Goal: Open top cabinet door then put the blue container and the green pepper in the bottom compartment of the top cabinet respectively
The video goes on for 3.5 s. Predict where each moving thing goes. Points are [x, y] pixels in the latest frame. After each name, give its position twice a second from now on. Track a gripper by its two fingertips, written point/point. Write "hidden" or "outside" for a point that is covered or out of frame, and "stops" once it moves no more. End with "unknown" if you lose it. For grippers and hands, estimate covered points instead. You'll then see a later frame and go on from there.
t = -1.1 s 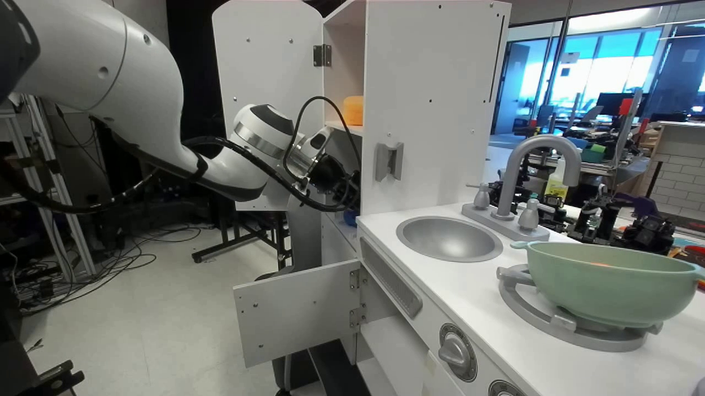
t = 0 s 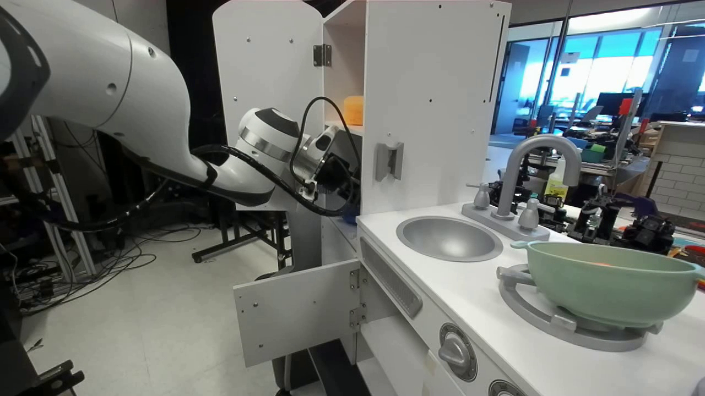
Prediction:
gripper: [391, 198]/[377, 207] [385, 181]/[370, 188] [376, 173]/[360, 177] [360, 175]/[341, 181] [341, 148]/[316, 161] [338, 113]/[306, 133] [304, 121]/[268, 138] [276, 128]/[237, 143]

